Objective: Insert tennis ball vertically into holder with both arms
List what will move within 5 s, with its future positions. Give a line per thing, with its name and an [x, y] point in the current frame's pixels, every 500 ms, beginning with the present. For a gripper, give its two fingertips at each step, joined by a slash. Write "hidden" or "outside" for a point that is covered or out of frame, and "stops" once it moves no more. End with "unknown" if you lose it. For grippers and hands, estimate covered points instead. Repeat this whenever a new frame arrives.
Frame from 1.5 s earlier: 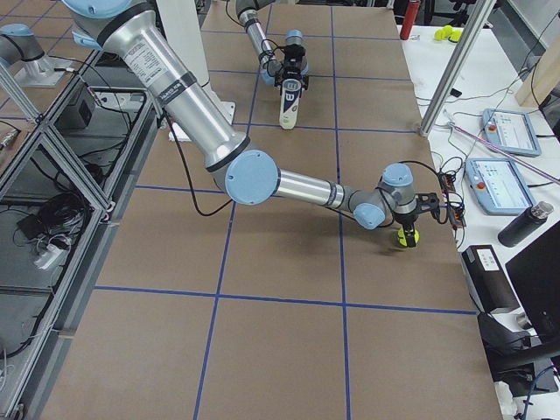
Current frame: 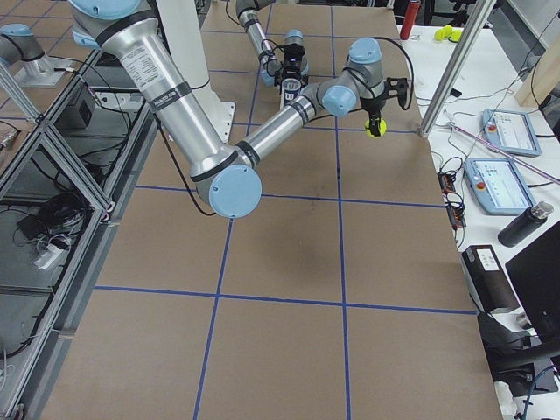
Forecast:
yellow tennis ball: [375, 127] [348, 106] [321, 86] [299, 69] [296, 70] [290, 93] [284, 122] [284, 122] [284, 122] hidden hidden
robot's right gripper: [377, 120]/[377, 135] [338, 76]/[335, 90] [313, 65]/[309, 79] [302, 64]/[298, 77] [299, 64]/[296, 77] [299, 62]/[294, 80] [299, 61]/[294, 79] [298, 57]/[294, 75] [307, 60]/[303, 78] [329, 89]/[331, 105] [365, 144]/[375, 164]

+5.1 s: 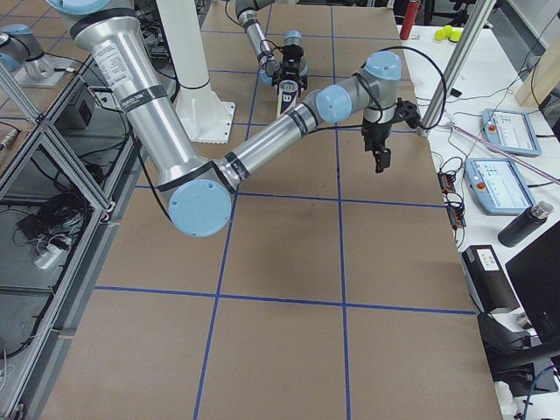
robot's left gripper: [297, 97]/[278, 94] [297, 94]/[277, 92] [297, 91]/[276, 89] [295, 86]/[274, 83] [294, 75]/[272, 73] [311, 63]/[289, 61] [336, 45]/[316, 46] [360, 33]/[344, 37] [373, 21]/[361, 27] [371, 19]/[362, 27] [364, 13]/[357, 22]
robot's right gripper: [367, 149]/[377, 169] [371, 166]/[382, 187] [371, 167]/[382, 188] [371, 167]/[382, 188] [368, 177]/[378, 200] [356, 210]/[362, 235] [337, 243]/[342, 270] [333, 249]/[337, 277] stops

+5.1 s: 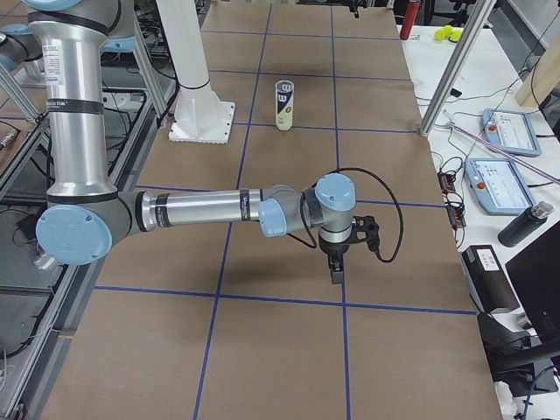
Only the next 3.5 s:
robot's left gripper: [364, 11]/[357, 20] outside/[355, 0] outside outside/[344, 4] [330, 0]/[330, 7] [326, 1]/[327, 8] outside/[328, 5] outside/[330, 3]
robot's right gripper: [332, 252]/[336, 280] [330, 253]/[334, 281] [330, 256]/[333, 284] [329, 257]/[333, 285] [328, 254]/[331, 283] [323, 253]/[325, 282] [322, 256]/[324, 285] [319, 260]/[320, 289]

